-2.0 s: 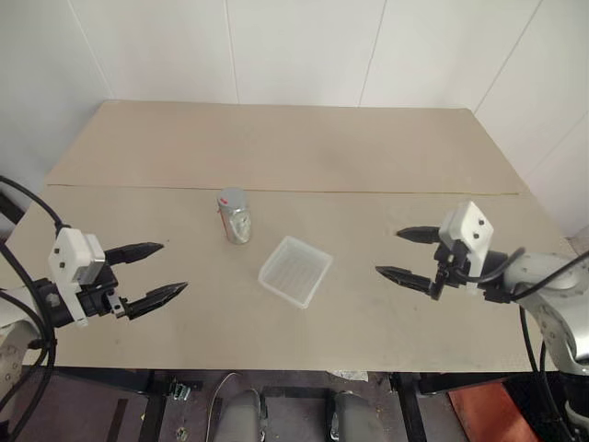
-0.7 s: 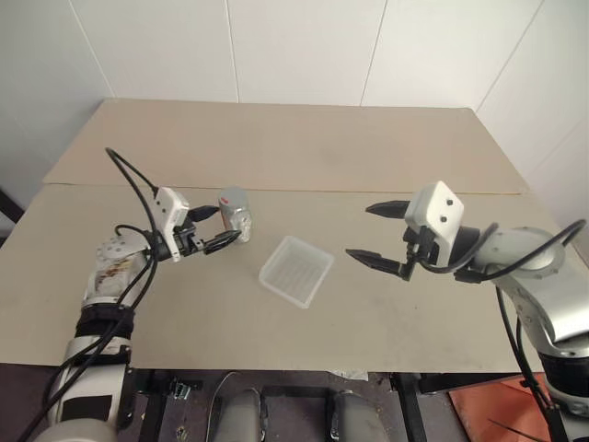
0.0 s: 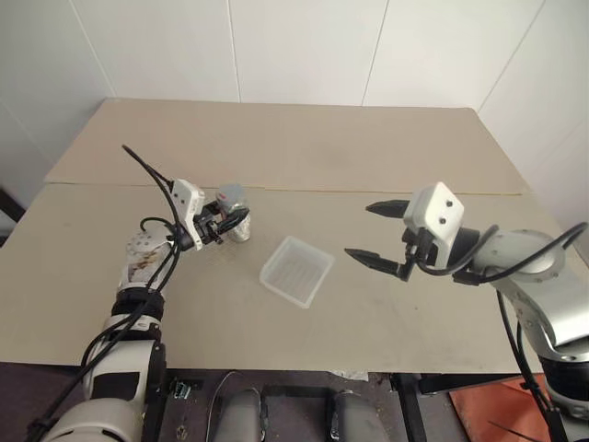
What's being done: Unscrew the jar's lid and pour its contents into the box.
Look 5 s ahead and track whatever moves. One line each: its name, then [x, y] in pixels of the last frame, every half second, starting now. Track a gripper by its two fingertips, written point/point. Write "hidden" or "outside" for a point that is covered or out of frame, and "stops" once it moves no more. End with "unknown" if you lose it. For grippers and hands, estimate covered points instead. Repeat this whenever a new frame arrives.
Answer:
silver jar: [235, 215] [250, 220] [271, 232] [269, 230] [259, 241] [258, 214] [267, 219] [248, 222] [249, 223] [258, 221] [253, 220]
grey lid with red mark: [230, 195] [247, 198] [270, 208] [267, 205] [257, 215] [252, 187] [264, 194] [245, 197] [245, 198] [254, 195] [250, 194]
left gripper: [249, 210]/[232, 198] [263, 221]/[250, 203] [282, 240]/[275, 214] [281, 237]/[272, 210] [273, 250]/[262, 219] [273, 220]/[258, 192] [278, 227]/[268, 200] [264, 229]/[253, 203] [266, 230]/[254, 203] [273, 227]/[262, 202] [268, 227]/[257, 201]
right gripper: [344, 250]/[364, 208] [305, 239]/[323, 198] [257, 227]/[271, 184] [251, 220]/[259, 188] [253, 238]/[235, 192] [257, 208]/[271, 159] [219, 201]/[241, 157] [248, 206]/[268, 162] [266, 192]/[288, 151] [220, 201]/[243, 158] [236, 209]/[257, 164]

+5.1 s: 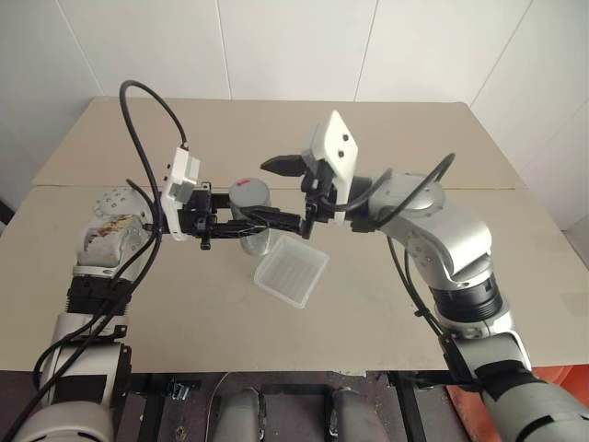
silver jar: [252, 220] [250, 220] [249, 220] [250, 220] [249, 220] [246, 218] [259, 195] [282, 176] [292, 207] [259, 194] [236, 214]
grey lid with red mark: [249, 194] [247, 194] [247, 194] [247, 193] [267, 181] [342, 222] [366, 266] [367, 272] stops
left gripper: [267, 227]/[256, 201] [265, 226]/[254, 200] [264, 227]/[253, 201] [265, 227]/[253, 200] [266, 227]/[253, 201] [264, 224]/[250, 201] [277, 195]/[263, 187] [300, 174]/[288, 181] [308, 211]/[295, 212] [271, 181]/[252, 191] [252, 209]/[227, 205]
right gripper: [239, 210]/[260, 166] [236, 211]/[256, 167] [228, 212]/[247, 167] [224, 208]/[241, 169] [246, 191]/[260, 165] [322, 226]/[339, 208] [341, 270]/[357, 245] [334, 275]/[348, 239] [328, 268]/[342, 230] [326, 265]/[342, 226] [324, 257]/[342, 221]

